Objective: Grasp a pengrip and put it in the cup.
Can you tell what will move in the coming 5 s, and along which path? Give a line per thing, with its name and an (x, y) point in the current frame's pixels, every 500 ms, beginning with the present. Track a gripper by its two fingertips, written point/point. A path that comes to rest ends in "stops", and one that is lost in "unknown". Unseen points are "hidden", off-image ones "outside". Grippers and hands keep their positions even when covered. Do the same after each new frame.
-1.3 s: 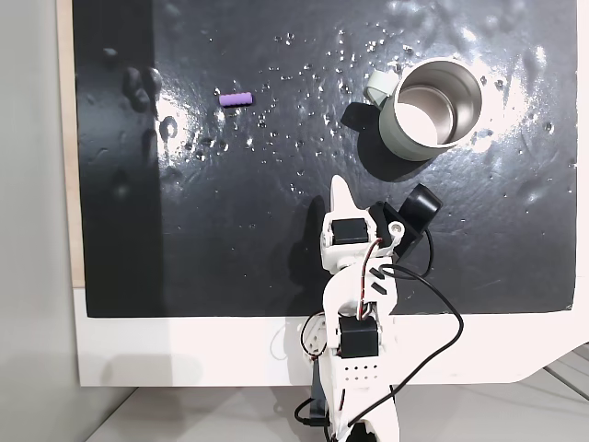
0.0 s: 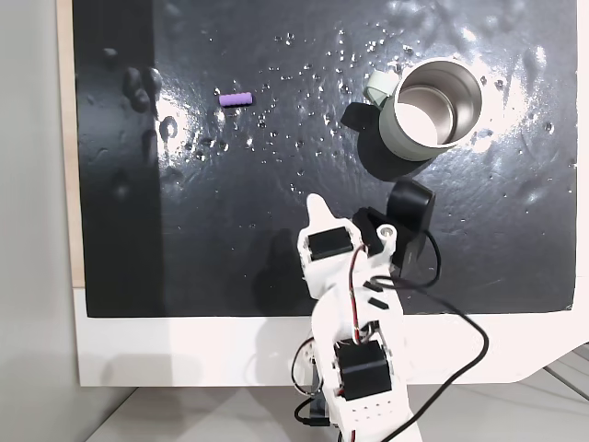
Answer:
purple pen grip: (236, 99) (236, 99) hidden hidden hidden hidden hidden (309, 47) (397, 77) (446, 107) (421, 118)
gripper: (314, 195)/(314, 195) (274, 128)/(274, 125) (256, 73)/(253, 34) (240, 106)/(234, 67) (245, 110)/(240, 80) (245, 110)/(245, 107) (223, 72)/(223, 71) (288, 59)/(288, 57) (462, 84)/(463, 83) (466, 119)/(484, 95) (480, 125)/(527, 63)

